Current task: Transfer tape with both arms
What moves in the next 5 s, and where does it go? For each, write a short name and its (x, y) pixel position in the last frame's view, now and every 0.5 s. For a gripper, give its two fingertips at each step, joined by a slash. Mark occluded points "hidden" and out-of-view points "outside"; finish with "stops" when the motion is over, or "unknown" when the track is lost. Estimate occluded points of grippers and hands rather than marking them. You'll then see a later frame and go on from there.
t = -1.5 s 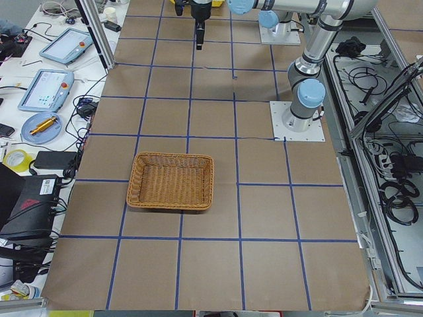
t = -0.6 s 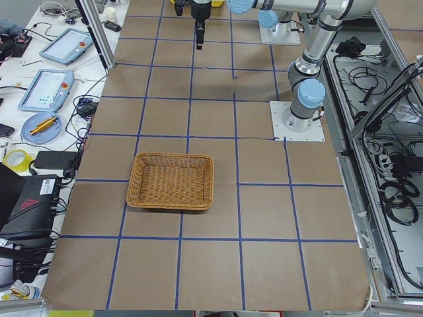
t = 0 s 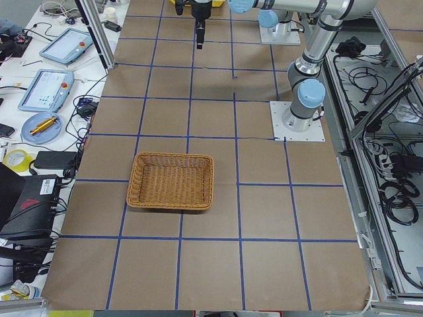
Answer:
robot's right gripper: outside outside outside outside outside (182, 36)/(182, 33) (181, 62)/(181, 59) (180, 69)/(181, 66) (180, 67)/(183, 60) (181, 28)/(183, 19) outside

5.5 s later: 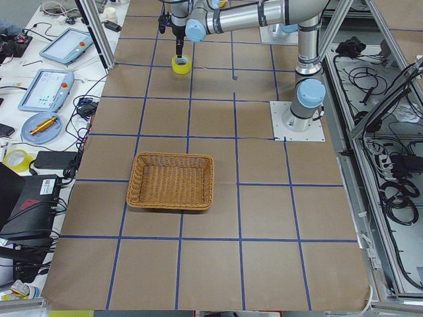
yellow tape roll: (182, 64) (182, 64) (182, 64) (179, 64) (175, 63) (174, 89) (175, 119) (176, 143) (175, 156) (174, 170) (173, 179)
robot's left gripper: (180, 58)/(182, 45) (179, 70)/(180, 58) (181, 75)/(182, 64) (182, 70)/(182, 67) (175, 70)/(175, 67) (167, 92)/(168, 89) (171, 126)/(172, 122) (168, 166)/(170, 162) (169, 185)/(170, 181) (165, 188)/(169, 178) (162, 151)/(170, 134)

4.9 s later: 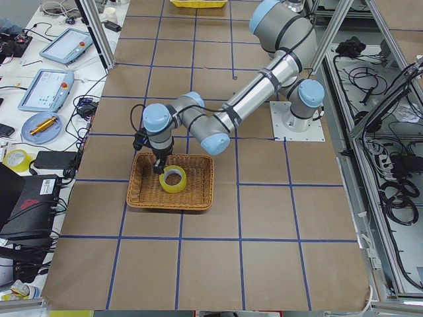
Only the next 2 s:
robot's left gripper: (163, 168)/(169, 153) (171, 108)/(175, 92) (189, 61)/(188, 47) (201, 51)/(199, 38) (202, 53)/(201, 41)

